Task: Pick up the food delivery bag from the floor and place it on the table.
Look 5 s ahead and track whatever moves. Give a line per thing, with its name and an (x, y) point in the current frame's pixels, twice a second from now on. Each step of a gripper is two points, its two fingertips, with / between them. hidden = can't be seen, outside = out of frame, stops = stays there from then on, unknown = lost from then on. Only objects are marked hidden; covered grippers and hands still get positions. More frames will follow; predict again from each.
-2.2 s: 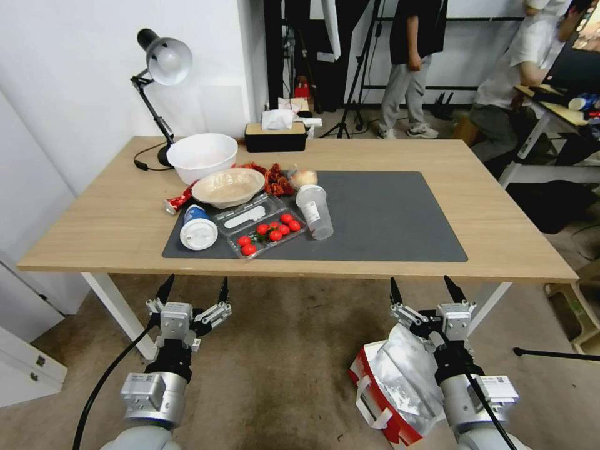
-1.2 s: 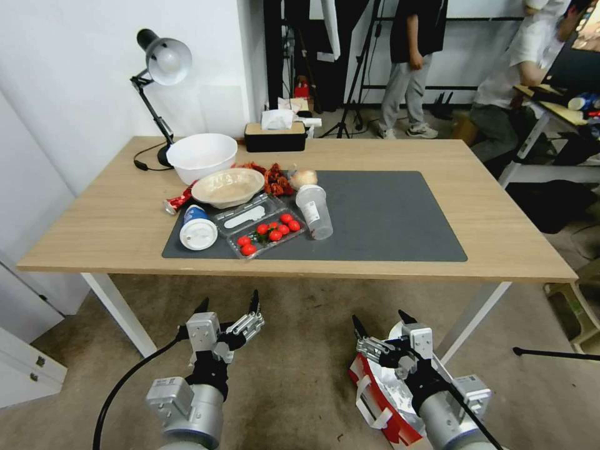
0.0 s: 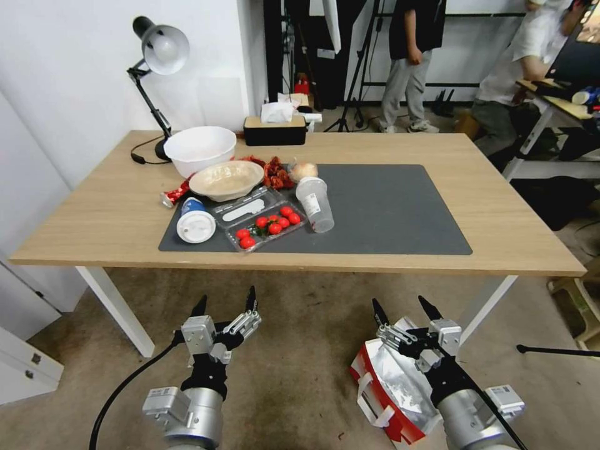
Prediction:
red and white delivery bag: (404, 381) (407, 379) (410, 377) (413, 375) (416, 373) (418, 371) (421, 369) (423, 368) (426, 366) (428, 363) (431, 361)

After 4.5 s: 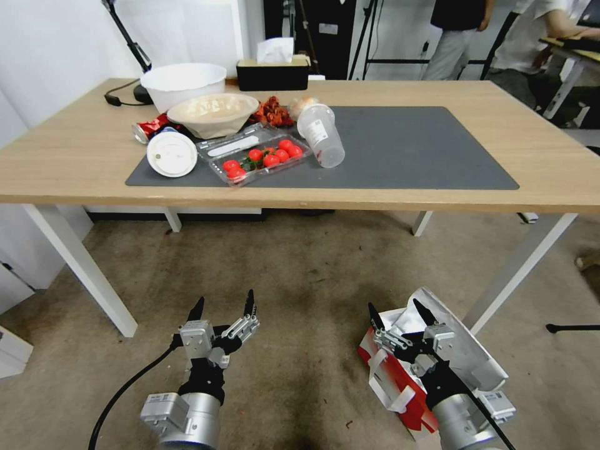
red and white delivery bag: (428, 363) (431, 361) (434, 359) (437, 356) (439, 354) (442, 352) (445, 350) stops
robot's right gripper: (414, 300)/(371, 305) (413, 299)/(370, 303) (415, 300)/(372, 303) (414, 301)/(372, 304) (416, 301)/(373, 304) (417, 301)/(374, 304) (417, 301)/(374, 305) (417, 302)/(374, 306) (431, 282)/(386, 291) (515, 273)/(473, 288) (525, 285)/(487, 299)

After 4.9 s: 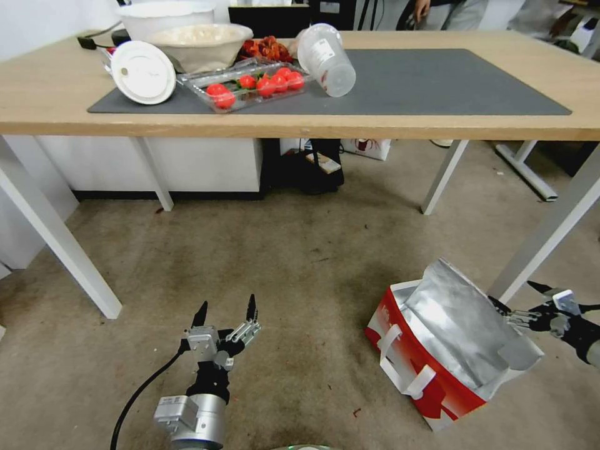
red and white delivery bag: (446, 348) (446, 348) (447, 348) (448, 346) (444, 340) (422, 340) (387, 339) (369, 347) (389, 368) (386, 374) (382, 379)
robot's left gripper: (209, 302)/(254, 295) (211, 304)/(255, 297) (212, 303)/(257, 296) (211, 302)/(256, 295) (211, 301)/(256, 294) (208, 300)/(253, 293) (205, 298)/(250, 291) (202, 297)/(247, 289) (200, 295)/(245, 287) (196, 295)/(241, 287) (196, 293)/(241, 284)
robot's right gripper: (528, 283)/(490, 298) (508, 301)/(474, 319) (512, 319)/(479, 336) (505, 330)/(492, 336) (495, 328)/(495, 328) (468, 309)/(467, 309) (419, 295)/(419, 295) (405, 302)/(405, 302) (410, 303)/(410, 303) (408, 309)/(408, 309) (407, 317)/(407, 317)

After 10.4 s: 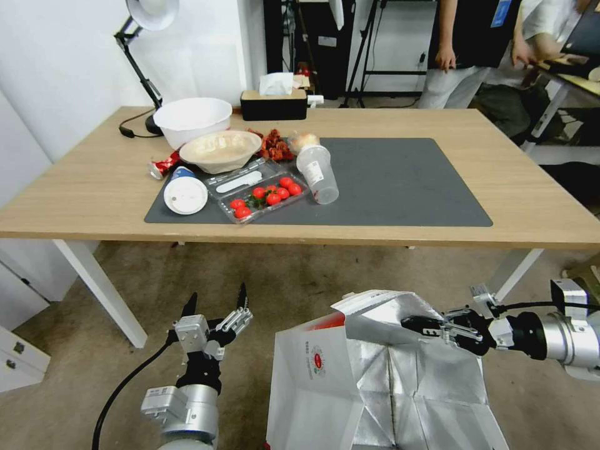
red and white delivery bag: (380, 385) (380, 385) (380, 385) (380, 385) (379, 385) (378, 385) (381, 381) (389, 367) (396, 341) (406, 242) (425, 170)
robot's left gripper: (198, 293)/(244, 284) (198, 293)/(244, 284) (198, 293)/(244, 284) (198, 294)/(244, 284) (198, 294)/(244, 285) (195, 293)/(241, 284) (194, 292)/(239, 282) (192, 289)/(238, 280) (185, 286)/(233, 276) (186, 288)/(233, 278) (188, 289)/(236, 280)
robot's right gripper: (405, 325)/(405, 325) (405, 325)/(405, 325) (405, 326)/(405, 326) (405, 326)/(405, 326) (405, 326)/(405, 327) (405, 326)/(405, 327) (406, 326)/(406, 326) (414, 303)/(414, 303) (422, 278)/(422, 278) (468, 177)/(469, 177) (503, 137)/(503, 137)

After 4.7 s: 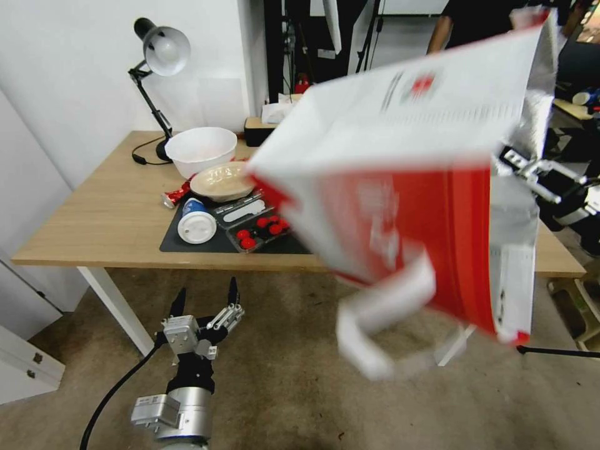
red and white delivery bag: (411, 183) (434, 161) (439, 161) (445, 161) (450, 161) (437, 159) (424, 156) (413, 157) (404, 162) stops
robot's right gripper: (488, 141)/(489, 141) (497, 149)/(497, 148) (508, 161)/(508, 161) (510, 163)/(510, 163) (510, 169)/(510, 169) (492, 166)/(492, 166) (479, 158)/(478, 156) (485, 156)/(469, 138) (490, 158)/(464, 134) (490, 148)/(458, 136) (493, 139)/(449, 142)

